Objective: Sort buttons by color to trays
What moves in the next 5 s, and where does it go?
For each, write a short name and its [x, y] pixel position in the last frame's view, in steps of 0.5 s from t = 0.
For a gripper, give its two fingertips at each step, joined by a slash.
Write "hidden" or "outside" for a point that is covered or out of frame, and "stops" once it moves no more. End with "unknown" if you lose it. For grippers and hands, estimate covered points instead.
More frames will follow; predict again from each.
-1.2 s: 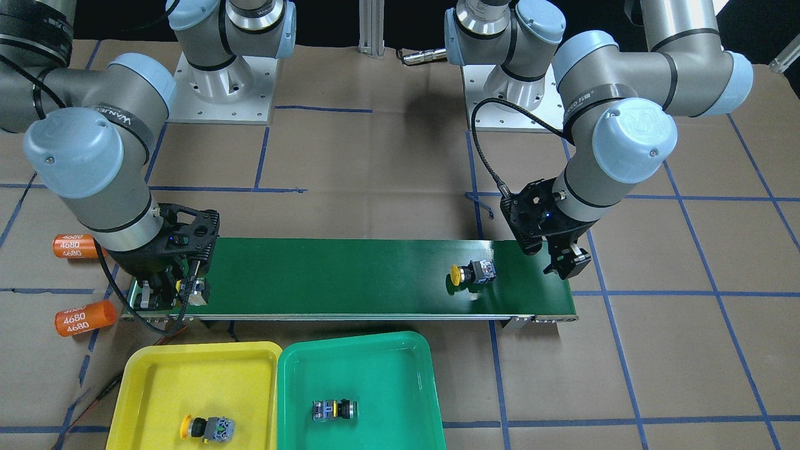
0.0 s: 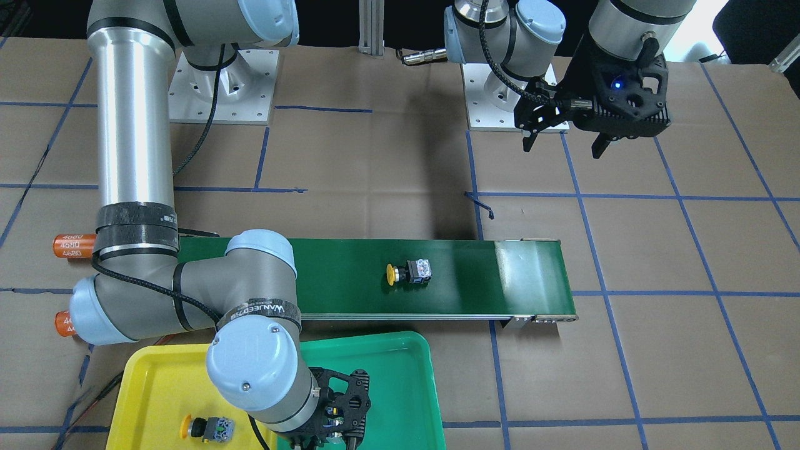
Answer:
yellow-capped push button: [409, 273] [384, 273] [357, 272] [329, 271] [302, 271] [274, 270] [249, 272] [224, 283] [186, 308] [175, 387] [183, 400]
robot's right gripper: [315, 420]/[311, 441] [327, 404]/outside [285, 327]/[276, 391] [268, 241]/[263, 296] [272, 228]/[265, 279] [273, 246]/[266, 292] [240, 260]/[236, 290] [205, 266]/[201, 282] [164, 289]/[157, 308] [144, 377]/[136, 400] [168, 391]/[164, 412]

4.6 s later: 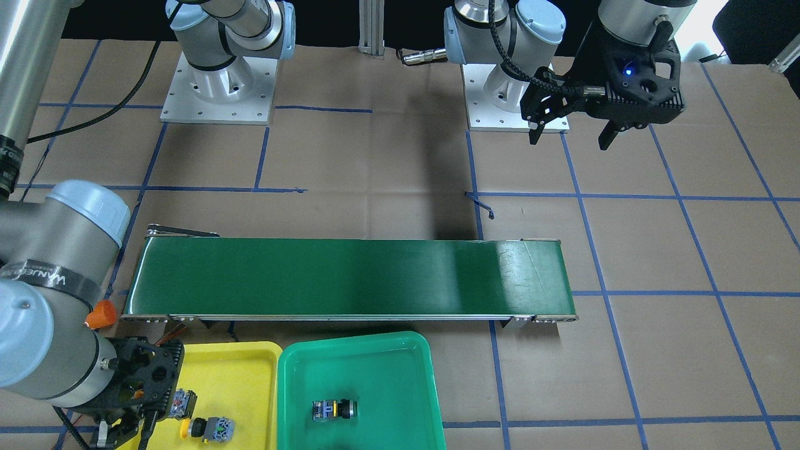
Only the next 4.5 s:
yellow-capped push button: [174, 404] [185, 399] [197, 395] stops
robot's right gripper: [146, 387]/[139, 410] [174, 387]/[169, 408] [176, 367]/[164, 414] [155, 335]/[115, 398] [156, 268]/[88, 314] [177, 219]/[103, 225] [228, 161]/[167, 152] [223, 155]/[160, 145] [216, 164]/[151, 154] [217, 164]/[152, 154]

